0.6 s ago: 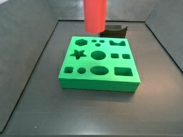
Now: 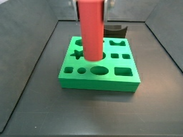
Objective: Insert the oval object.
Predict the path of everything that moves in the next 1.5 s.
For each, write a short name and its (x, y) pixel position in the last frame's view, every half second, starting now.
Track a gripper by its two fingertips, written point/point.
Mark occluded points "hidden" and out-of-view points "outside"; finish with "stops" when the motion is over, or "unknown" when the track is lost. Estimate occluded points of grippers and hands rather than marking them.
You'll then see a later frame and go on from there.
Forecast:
red oval peg: (92, 29) (98, 46) (101, 53) (101, 61)
robot gripper: (78, 21)/(105, 22) (84, 38)/(110, 40) (88, 45)/(113, 47) (89, 55)/(112, 58)

